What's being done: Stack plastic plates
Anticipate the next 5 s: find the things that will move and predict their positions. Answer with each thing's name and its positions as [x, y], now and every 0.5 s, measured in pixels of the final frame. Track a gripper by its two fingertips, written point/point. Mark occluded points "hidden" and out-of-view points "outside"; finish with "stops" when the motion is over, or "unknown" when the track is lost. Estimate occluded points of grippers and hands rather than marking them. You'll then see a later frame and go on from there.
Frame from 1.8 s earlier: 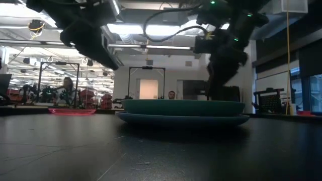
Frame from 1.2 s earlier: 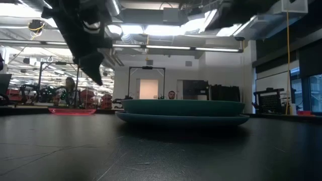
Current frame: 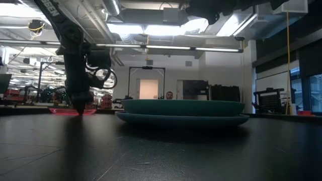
translucent pink plate: [72, 111] [102, 95] [132, 80] [163, 64] hidden hidden hidden hidden hidden hidden hidden
left gripper: [80, 115]/[81, 112] [102, 93]/[104, 89] [124, 71]/[126, 67] [146, 48]/[148, 45] [120, 57]/[123, 54] [94, 66]/[98, 63] [56, 70]/[59, 66] [24, 72]/[26, 67] [30, 70]/[33, 65] [35, 69]/[39, 63] [66, 60]/[70, 55]

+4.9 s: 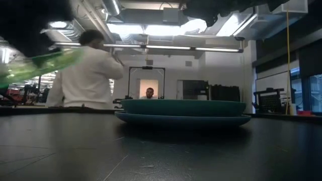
translucent green plate: [32, 68] [136, 58] [176, 69] hidden hidden hidden hidden hidden hidden hidden hidden
left gripper: [39, 68]/[44, 61] [121, 53]/[123, 49] [149, 67]/[151, 63] [154, 73]/[156, 69] [144, 66]/[147, 61] [113, 48]/[115, 45] [97, 46]/[99, 42] [92, 43]/[93, 39] [89, 41]/[91, 37] [87, 40]/[88, 37] [84, 44]/[86, 41]
right gripper: [183, 13]/[181, 10] [183, 13]/[181, 10] [183, 13]/[181, 10] [183, 13]/[181, 10] [182, 13]/[181, 10] [187, 17]/[185, 14] [213, 31]/[211, 29] [231, 40]/[229, 37] [247, 47]/[246, 44] [253, 51]/[252, 48] [253, 51]/[252, 48]

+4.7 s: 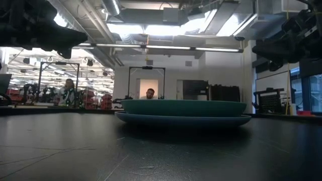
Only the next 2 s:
left gripper: [86, 40]/[88, 37] [83, 47]/[85, 43] [77, 41]/[79, 38] stops
right gripper: [253, 51]/[252, 48] [253, 51]/[252, 48] [253, 51]/[252, 48] [257, 52]/[256, 49] [274, 54]/[272, 51]

